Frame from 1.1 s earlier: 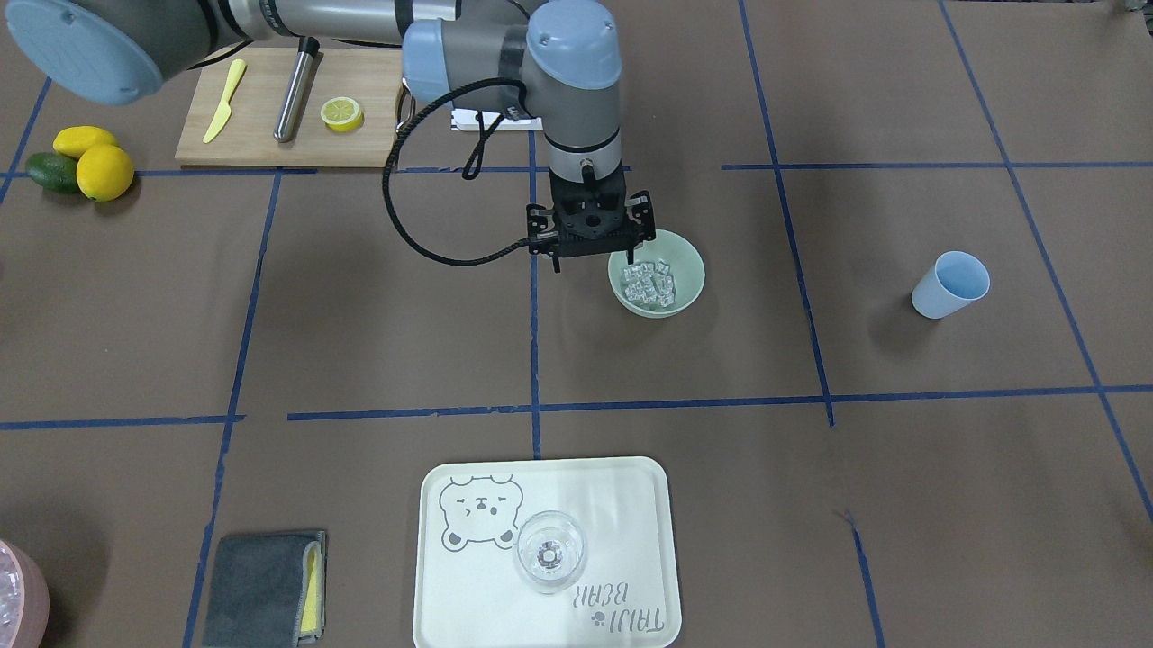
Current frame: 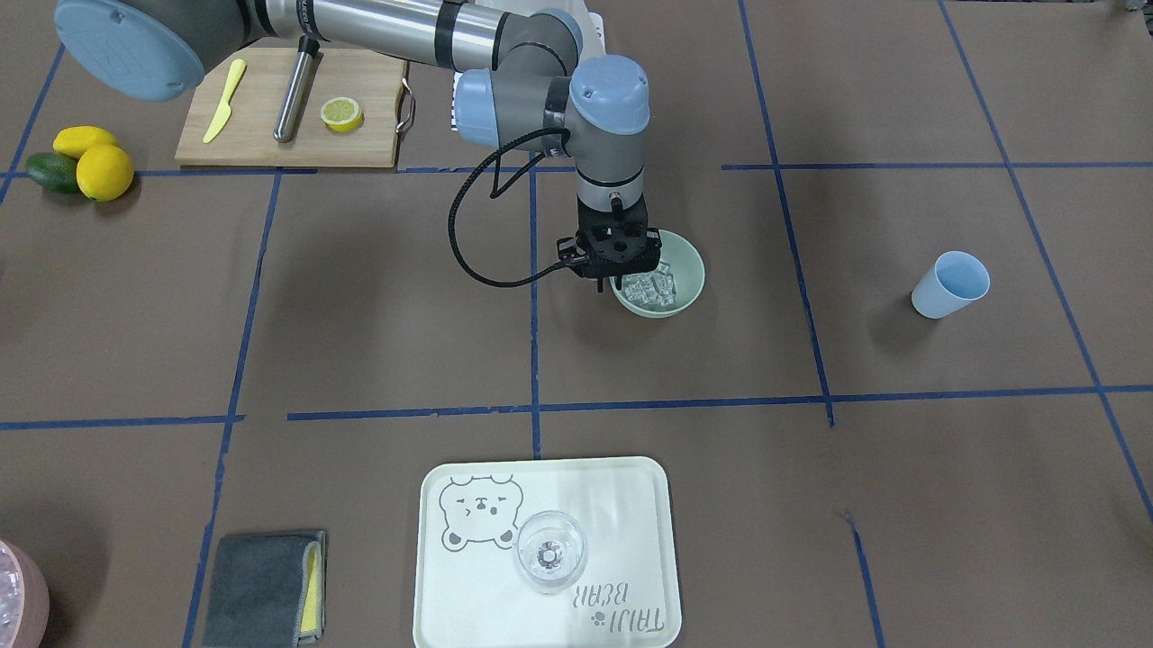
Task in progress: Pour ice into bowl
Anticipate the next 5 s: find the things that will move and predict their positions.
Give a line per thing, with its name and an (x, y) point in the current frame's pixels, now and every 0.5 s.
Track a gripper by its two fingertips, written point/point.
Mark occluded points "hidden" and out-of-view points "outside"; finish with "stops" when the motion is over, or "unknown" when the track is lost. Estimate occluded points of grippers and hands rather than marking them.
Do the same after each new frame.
green bowl with ice: (656, 275) (554, 294) (452, 312) (349, 326) (242, 314) (136, 302) (120, 303) stops
robot's right gripper: (621, 290)/(603, 292) (625, 286)/(622, 287) (502, 318)/(498, 319) (290, 350)/(286, 351) (124, 337)/(121, 338) (80, 316)/(77, 317) (80, 321)/(64, 326) (33, 325)/outside outside outside outside

